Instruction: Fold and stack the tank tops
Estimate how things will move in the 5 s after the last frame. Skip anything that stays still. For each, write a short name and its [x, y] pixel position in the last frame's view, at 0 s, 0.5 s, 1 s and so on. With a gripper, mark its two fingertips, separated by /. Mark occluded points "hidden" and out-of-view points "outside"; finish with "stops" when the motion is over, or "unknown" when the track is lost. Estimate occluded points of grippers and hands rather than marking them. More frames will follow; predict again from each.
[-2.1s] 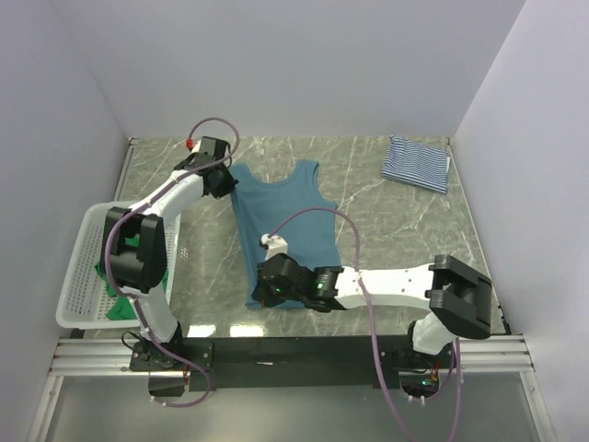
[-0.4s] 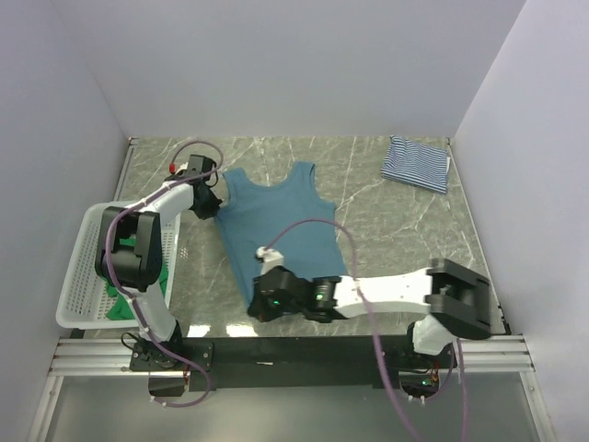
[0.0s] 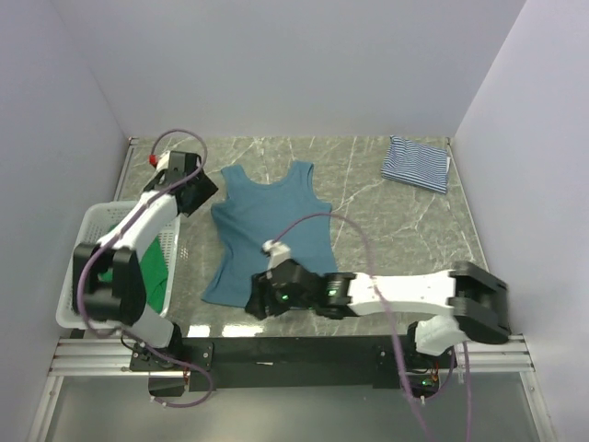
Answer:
blue tank top: [273, 241] [273, 241] [273, 241] [280, 240] [285, 239] [285, 239] [288, 218] [294, 211] [291, 168] [292, 116] [297, 187]
robot's left gripper: [197, 207]/[213, 192] [203, 270]/[218, 255] [197, 282]/[210, 266] [225, 295]/[237, 285] [249, 319]/[264, 311] [260, 313]/[260, 313] [235, 227]/[235, 227] [204, 163]/[204, 163] [209, 95]/[209, 95] [197, 55]/[197, 55] [235, 229]/[235, 229]
robot's right gripper: [247, 308]/[262, 301] [334, 292]/[349, 295] [345, 295]/[345, 295] [371, 256]/[371, 256] [368, 259]/[368, 259] [367, 259]/[367, 259] [377, 201]/[377, 201] [395, 150]/[395, 150] [384, 109]/[384, 109] [378, 52]/[378, 52] [364, 233]/[364, 233]

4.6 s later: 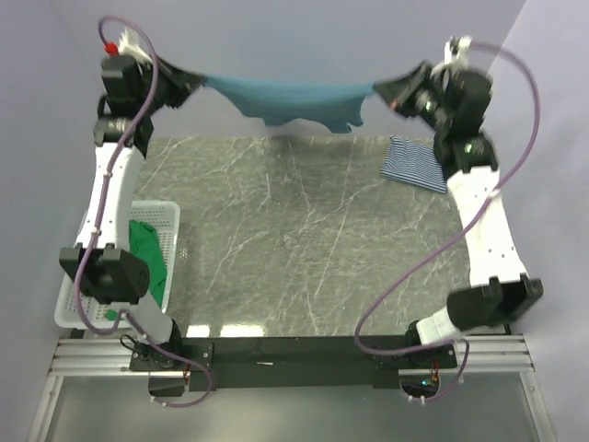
blue tank top: [293, 102] [298, 218] [299, 230] [300, 235] [300, 235] [300, 235] [301, 236] [302, 237] [303, 238] [299, 241] [292, 246]
robot's left gripper: [205, 78]/[205, 78] [234, 258]/[234, 258] [230, 273]/[230, 273] [219, 274]/[229, 260] [214, 208]/[226, 200] [189, 194]/[201, 184] [195, 193]/[206, 185] [216, 219]/[228, 210] [232, 234]/[241, 226] [236, 224]/[239, 222] [222, 224]/[222, 224]
robot's right gripper: [376, 87]/[376, 87] [365, 258]/[365, 258] [370, 285]/[370, 285] [370, 282]/[381, 291] [296, 284]/[304, 285] [229, 289]/[238, 287] [228, 297]/[237, 295] [256, 308]/[256, 308] [258, 312]/[258, 312] [250, 311]/[250, 311] [238, 316]/[238, 316]

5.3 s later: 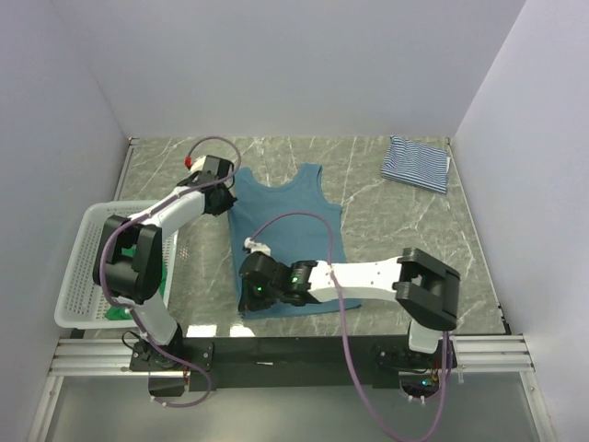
robot's left gripper: [228, 207]/[228, 207] [253, 207]/[253, 207] [266, 211]/[266, 211] [267, 213]/[267, 213] [271, 213]/[271, 213] [270, 213]/[284, 209] [269, 206]/[274, 203] [270, 223]/[274, 221] [266, 214]/[275, 211] [271, 185]/[284, 181] [294, 259]/[306, 258]
robot's right gripper: [241, 308]/[241, 308] [271, 304]/[271, 304] [285, 311]/[285, 311] [288, 311]/[288, 311] [294, 314]/[294, 314] [295, 312]/[303, 313] [299, 292]/[311, 292] [292, 311]/[300, 309] [260, 312]/[272, 309] [318, 241]/[331, 245] [336, 214]/[346, 218]

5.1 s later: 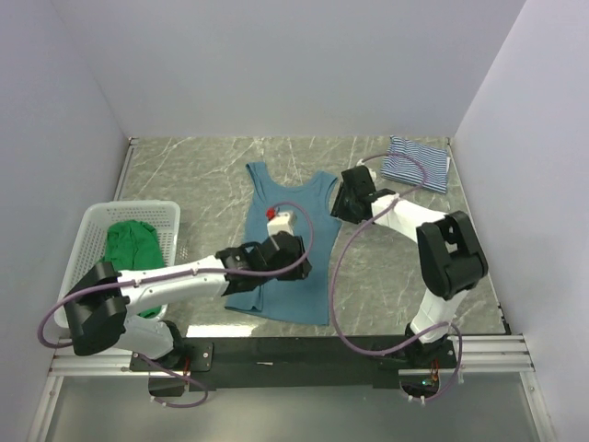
robot's left gripper: [298, 267]/[310, 267] [312, 309]/[324, 312] [320, 316]/[333, 320] [326, 323]/[326, 323] [314, 319]/[314, 319] [269, 317]/[269, 317] [259, 318]/[259, 318] [251, 318]/[259, 314] [289, 307]/[289, 307] [290, 316]/[290, 316] [299, 320]/[299, 320]
robot's right gripper: [333, 214]/[342, 217] [335, 221]/[341, 223] [338, 222]/[338, 222] [344, 228]/[344, 228] [350, 226]/[350, 226] [313, 207]/[313, 207] [299, 213]/[299, 213] [296, 201]/[309, 202] [337, 190]/[345, 192] [330, 192]/[337, 195] [334, 189]/[334, 189]

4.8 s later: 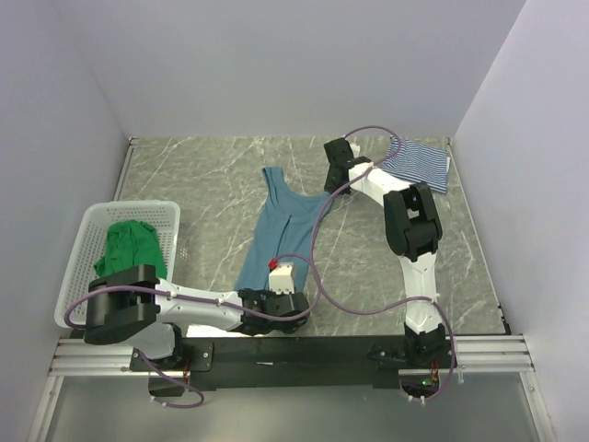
blue tank top: [283, 250] [291, 251] [292, 252] [292, 252] [291, 250] [299, 236] [304, 228] [304, 228] [304, 228] [303, 234] [301, 251]
robot's left gripper: [296, 317]/[296, 317] [306, 326]/[306, 326] [309, 319]/[312, 320] [259, 286]/[269, 282] [236, 280]/[248, 274] [249, 276]/[261, 271] [260, 290]/[273, 285] [266, 291]/[277, 286] [272, 291]/[280, 288] [274, 291]/[275, 291] [277, 320]/[277, 320]
robot's right gripper: [334, 192]/[334, 192] [334, 181]/[334, 181] [337, 178]/[348, 181] [340, 205]/[353, 209] [321, 220]/[329, 221] [326, 190]/[336, 192] [342, 217]/[357, 220] [330, 278]/[345, 282] [330, 291]/[344, 296] [330, 296]/[330, 296] [336, 322]/[336, 322]

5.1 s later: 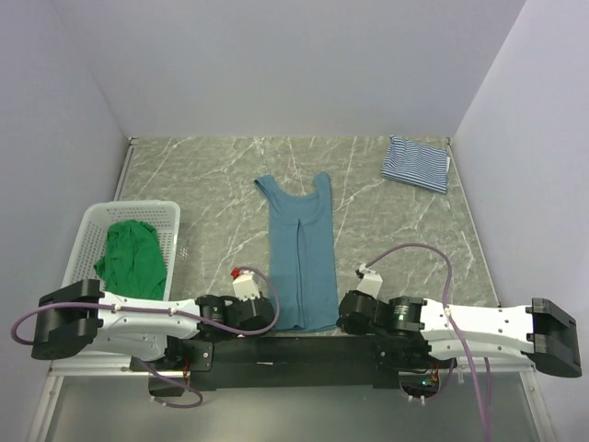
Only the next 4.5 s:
blue tank top: [301, 256] [300, 246] [300, 235] [299, 226] [299, 226] [299, 226] [299, 245] [300, 271] [300, 283] [300, 283]
robot's left gripper: [272, 324]/[272, 323] [271, 294]/[271, 294] [269, 253]/[270, 253] [271, 219]/[273, 219] [263, 212]/[276, 207] [281, 249]/[282, 249] [292, 267]/[292, 267] [288, 314]/[290, 313] [248, 260]/[255, 256] [232, 235]/[232, 235]
robot's right gripper: [339, 323]/[339, 323] [330, 297]/[330, 297] [328, 259]/[328, 259] [326, 227]/[328, 228] [320, 214]/[335, 217] [321, 249]/[329, 250] [329, 271]/[333, 271] [341, 308]/[346, 309] [322, 278]/[333, 279] [279, 239]/[284, 239]

